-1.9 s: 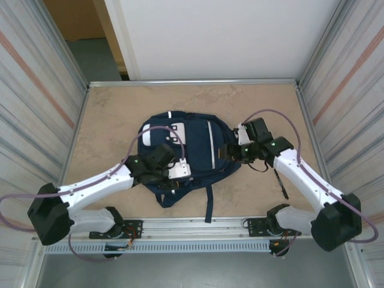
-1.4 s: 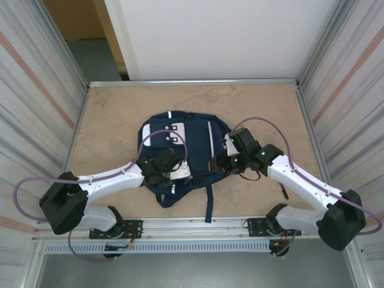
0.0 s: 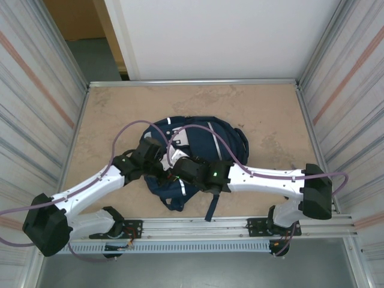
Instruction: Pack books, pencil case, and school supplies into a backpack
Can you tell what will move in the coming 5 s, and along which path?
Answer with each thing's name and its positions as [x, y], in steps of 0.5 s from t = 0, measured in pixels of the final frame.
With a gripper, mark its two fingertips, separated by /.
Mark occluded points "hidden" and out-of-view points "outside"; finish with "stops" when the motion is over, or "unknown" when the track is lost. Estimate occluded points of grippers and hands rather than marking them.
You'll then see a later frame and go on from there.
robot's right gripper: [188, 166]/[192, 161] [190, 177]/[199, 166] [190, 171]/[199, 163] [189, 173]/[200, 162] [193, 177]/[204, 165] [198, 176]/[205, 171] [196, 182]/[201, 179] [194, 173]/[205, 170] [197, 175]/[203, 175] [197, 171]/[200, 171] [202, 169]/[204, 169]

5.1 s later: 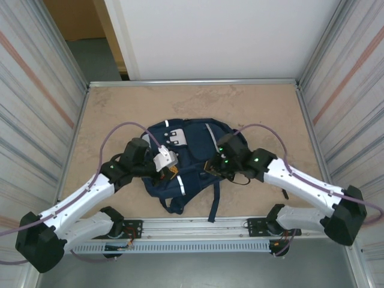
navy blue backpack: [192, 159] [193, 154] [194, 147] [195, 143] [190, 143] [185, 143] [188, 137] [181, 142] [178, 142] [178, 138] [179, 138]
robot's left gripper: [169, 163]/[169, 164] [167, 161]/[167, 161] [160, 148]/[160, 149] [150, 136]/[159, 138] [167, 160]/[179, 155] [162, 161]/[167, 156] [150, 154]/[154, 149] [160, 159]/[170, 149] [156, 155]/[157, 155] [145, 152]/[146, 151] [139, 144]/[143, 139]
robot's right gripper: [207, 168]/[208, 169] [223, 164]/[223, 165] [232, 161]/[232, 161] [227, 166]/[227, 167] [210, 172]/[211, 172] [191, 176]/[191, 177] [203, 166]/[203, 166] [181, 174]/[182, 174] [177, 173]/[178, 174] [200, 161]/[200, 161] [189, 159]/[189, 160]

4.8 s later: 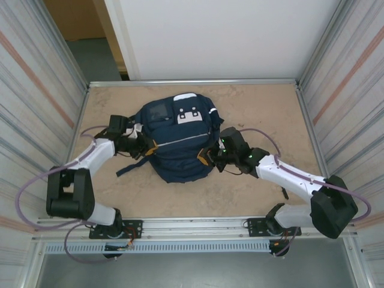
navy blue backpack: [178, 136] [179, 141] [179, 142] [180, 142] [182, 140] [185, 136] [184, 139] stops
robot's left gripper: [145, 148]/[146, 147] [124, 144]/[132, 135] [134, 164]/[142, 155] [140, 162]/[140, 162] [137, 160]/[137, 160] [137, 144]/[137, 144] [140, 153]/[150, 145] [144, 159]/[155, 150] [145, 155]/[145, 155] [145, 157]/[145, 157] [139, 155]/[146, 151]
robot's right gripper: [199, 156]/[200, 156] [170, 171]/[170, 171] [161, 172]/[162, 172] [164, 175]/[165, 175] [186, 167]/[186, 168] [191, 156]/[192, 157] [183, 165]/[184, 165] [174, 169]/[175, 169] [174, 171]/[175, 171] [196, 164]/[197, 165] [204, 160]/[212, 163]

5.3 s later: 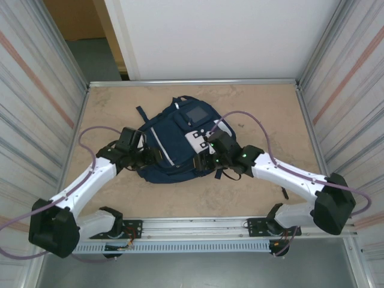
navy blue backpack: [184, 141] [184, 141] [184, 141] [183, 143] [187, 147] [193, 150] [198, 153] stops
robot's left gripper: [138, 159]/[147, 153] [141, 156]/[150, 151] [147, 152]/[147, 152] [148, 151]/[148, 151] [155, 154]/[156, 154] [159, 154]/[160, 153] [150, 153]/[157, 150] [157, 167]/[164, 166] [161, 170]/[167, 170] [165, 171]/[172, 172] [164, 170]/[170, 170]
robot's right gripper: [196, 161]/[206, 159] [180, 166]/[189, 161] [176, 169]/[185, 163] [178, 171]/[183, 166] [178, 176]/[178, 176] [173, 183]/[176, 182] [173, 177]/[179, 172] [191, 177]/[193, 166] [189, 173]/[189, 163] [188, 178]/[186, 168] [186, 171]/[186, 170]

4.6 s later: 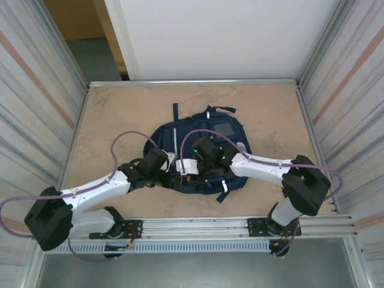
navy blue backpack: [198, 153] [199, 150] [202, 149] [202, 140] [201, 128] [201, 120] [201, 118] [201, 118] [201, 119] [201, 121] [201, 126]
robot's left gripper: [165, 171]/[172, 172] [166, 169]/[170, 169] [169, 165]/[170, 165] [157, 156]/[158, 156] [161, 165]/[161, 165] [151, 151]/[158, 149] [174, 144]/[182, 142] [168, 144]/[175, 141] [167, 147]/[175, 143] [172, 137]/[181, 133] [174, 138]/[181, 134]
robot's right gripper: [187, 176]/[186, 167] [187, 169]/[187, 169] [191, 165]/[191, 165] [193, 160]/[193, 158] [203, 139]/[205, 132] [197, 128]/[204, 118] [205, 127]/[215, 122] [204, 140]/[204, 128] [200, 135]/[200, 135] [199, 130]/[199, 130] [200, 132]/[200, 131]

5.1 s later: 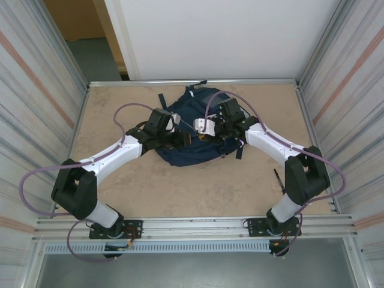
navy blue backpack: [200, 127] [200, 135] [205, 141] [209, 146] [210, 148] [208, 149] [208, 153] [207, 158] [207, 161] [207, 163] [204, 164]
robot's left gripper: [174, 137]/[180, 135] [165, 137]/[165, 137] [163, 142]/[164, 142] [180, 153]/[180, 153] [187, 154]/[187, 154] [164, 148]/[164, 148] [182, 160]/[183, 160] [166, 155]/[166, 155] [169, 155]/[170, 155] [145, 149]/[153, 149] [139, 145]/[148, 144]
robot's right gripper: [199, 134]/[199, 133] [202, 142]/[202, 142] [203, 155]/[200, 143] [205, 168]/[205, 153] [209, 161]/[209, 161] [210, 158]/[210, 157] [204, 166]/[204, 156] [199, 165]/[198, 164] [200, 164]/[200, 163] [203, 171]/[203, 170] [197, 166]/[196, 165]

